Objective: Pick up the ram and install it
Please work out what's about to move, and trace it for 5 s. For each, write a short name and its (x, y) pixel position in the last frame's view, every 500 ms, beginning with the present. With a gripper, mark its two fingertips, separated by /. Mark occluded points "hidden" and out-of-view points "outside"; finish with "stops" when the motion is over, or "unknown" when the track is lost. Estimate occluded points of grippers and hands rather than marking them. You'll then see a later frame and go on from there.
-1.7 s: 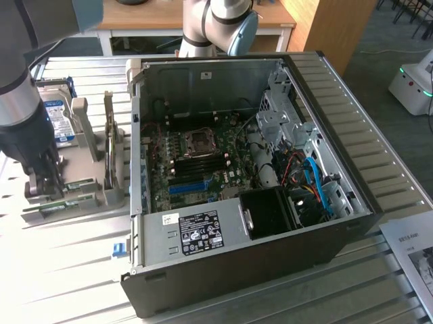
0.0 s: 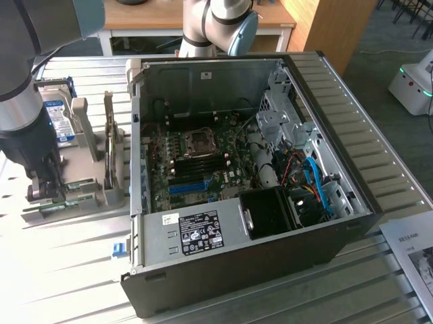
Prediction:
black robot gripper: (48, 200)/(50, 194) (50, 199)/(52, 193) (52, 199)/(54, 193) (54, 199)/(55, 193) (56, 199)/(57, 193) (56, 200)/(58, 194) (57, 202)/(59, 196) (58, 204)/(59, 197) stops

